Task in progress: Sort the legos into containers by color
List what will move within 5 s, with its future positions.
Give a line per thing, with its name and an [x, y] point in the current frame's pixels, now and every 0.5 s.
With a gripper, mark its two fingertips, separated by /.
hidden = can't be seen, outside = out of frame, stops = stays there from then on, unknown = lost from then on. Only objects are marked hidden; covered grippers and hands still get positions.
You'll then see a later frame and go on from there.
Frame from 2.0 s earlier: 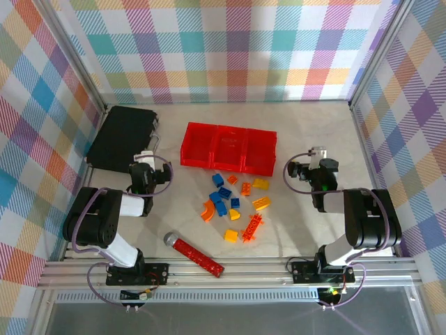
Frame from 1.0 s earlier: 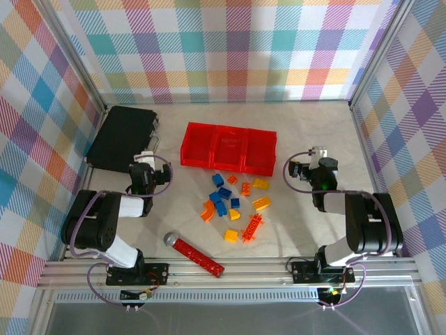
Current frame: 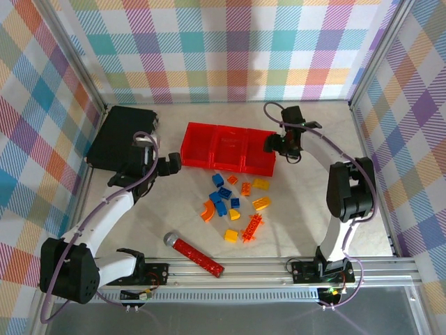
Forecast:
red three-compartment tray: [229, 149] [229, 149] [229, 149] [229, 158] stops
long orange lego chassis: [252, 228] [252, 228] [252, 228] [252, 228] [252, 228] [252, 228] [252, 228] [252, 228] [252, 228] [253, 227] [255, 210]
blue lego brick: [217, 180] [217, 180] [217, 180] [218, 189] stops
robot's left gripper: [151, 161]/[176, 158] [163, 166]/[186, 164] [166, 167]/[189, 166] [166, 167]/[189, 166] [165, 168]/[188, 167] [165, 170]/[188, 168] [172, 173]/[194, 172] [183, 177]/[205, 179] [179, 177]/[201, 179] stops
robot's right gripper: [268, 150]/[285, 154] [268, 152]/[279, 153] [269, 156]/[275, 156] [271, 156]/[274, 156] [269, 158]/[276, 158] [274, 159]/[290, 163] [254, 204]/[272, 208] [246, 223]/[265, 229] [244, 222]/[260, 228] [249, 224]/[258, 227] [249, 207]/[257, 207]

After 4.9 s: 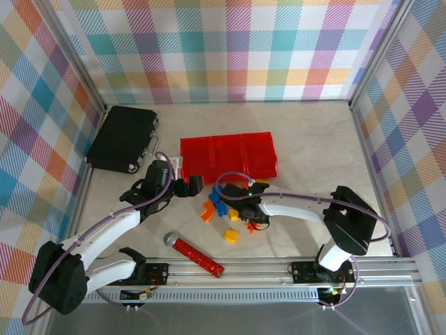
long orange lego chassis: [254, 219] [260, 176] [263, 149] [260, 151] [257, 156] stops
robot's left gripper: [177, 179]/[199, 180] [182, 174]/[204, 173] [176, 172]/[198, 170] [170, 170]/[193, 168] [168, 175]/[191, 172] [169, 177]/[192, 173] [171, 175]/[193, 172] [168, 175]/[190, 173] [167, 177]/[190, 174] stops
robot's right gripper: [250, 213]/[258, 215] [255, 166]/[263, 166] [254, 144]/[261, 143] [253, 147]/[261, 145] [252, 147]/[266, 145] [260, 167]/[279, 171] [257, 185]/[273, 199] [258, 190]/[271, 206] [255, 194]/[268, 209] [255, 194]/[266, 205] [261, 200]/[266, 205]

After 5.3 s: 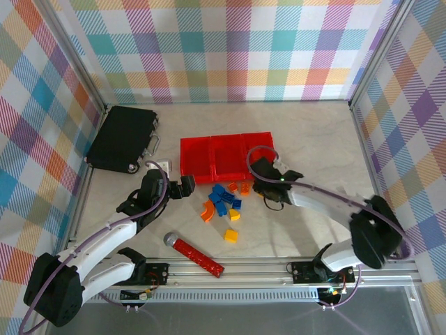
long yellow lego brick: [265, 191] [252, 183] [239, 173] [226, 164] stops
robot's right gripper: [260, 184]/[267, 187] [226, 135]/[233, 133] [218, 156]/[224, 153] [218, 158]/[227, 155] [221, 148]/[235, 142] [247, 176]/[263, 171] [250, 182]/[267, 179] [252, 183]/[268, 181] [250, 179]/[266, 176] [251, 185]/[266, 183] [254, 187]/[268, 185]

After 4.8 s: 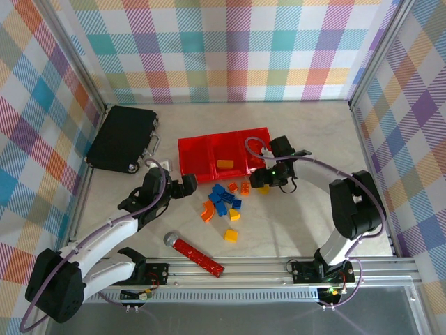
yellow rectangular lego brick: [262, 188] [262, 188] [263, 188] [263, 189] [263, 190] [250, 175] [237, 160] [225, 157] [221, 156] stops
robot's left gripper: [170, 182]/[192, 178] [171, 182]/[193, 178] [171, 183]/[193, 178] [171, 183]/[193, 178] [170, 181]/[192, 177] [170, 182]/[192, 177] [168, 182]/[190, 177] [167, 185]/[189, 180] [166, 188]/[188, 183] [171, 192]/[193, 188] [173, 192]/[194, 189]
robot's right gripper: [253, 184]/[266, 183] [256, 189]/[270, 186] [254, 189]/[267, 185] [256, 189]/[266, 184] [259, 188]/[265, 185] [251, 151]/[259, 149] [233, 148]/[240, 146] [219, 154]/[226, 153] [215, 152]/[227, 149] [223, 150]/[241, 148] [231, 194]/[253, 193]

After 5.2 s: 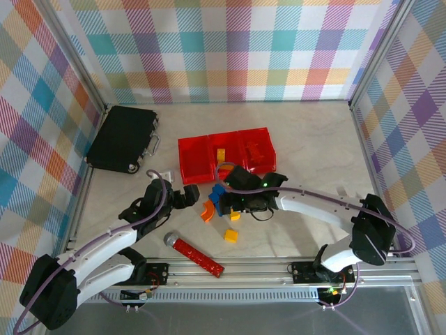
small rounded yellow lego: [234, 214] [234, 214] [234, 214] hidden hidden hidden hidden [226, 153] [229, 156] [233, 160] [233, 160]
robot's left gripper: [173, 192]/[195, 188] [171, 192]/[192, 188] [169, 194]/[190, 191] [166, 194]/[188, 191] [165, 196]/[187, 192] [164, 197]/[186, 194] [161, 197]/[184, 194] [159, 198]/[182, 195] [158, 199]/[182, 195] [160, 199]/[183, 195] [166, 194]/[188, 191]
robot's right gripper: [226, 206]/[250, 204] [230, 215]/[250, 213] [228, 215]/[245, 212] [228, 215]/[241, 213] [231, 214]/[239, 212] [234, 195]/[241, 193] [229, 147]/[237, 145] [224, 147]/[230, 145] [225, 152]/[233, 148] [221, 149]/[236, 143] [221, 163]/[245, 159]

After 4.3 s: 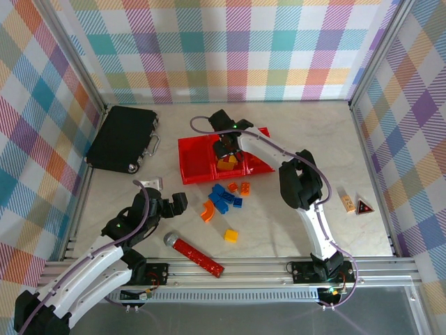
robot's left gripper: [159, 199]/[182, 196] [163, 196]/[186, 192] [169, 193]/[191, 190] [169, 192]/[191, 189] [172, 195]/[193, 193] [171, 197]/[192, 196] [169, 199]/[190, 197] [167, 198]/[188, 196] [165, 195]/[187, 193] [164, 198]/[186, 195] [160, 199]/[182, 197]
robot's right gripper: [222, 152]/[235, 146] [223, 145]/[241, 140] [231, 205]/[257, 204] [223, 225]/[249, 231] [222, 231]/[246, 239] [220, 231]/[239, 237] [222, 233]/[236, 238] [223, 230]/[230, 231] [225, 187]/[235, 189] [210, 234]/[227, 231] [212, 237]/[229, 233]

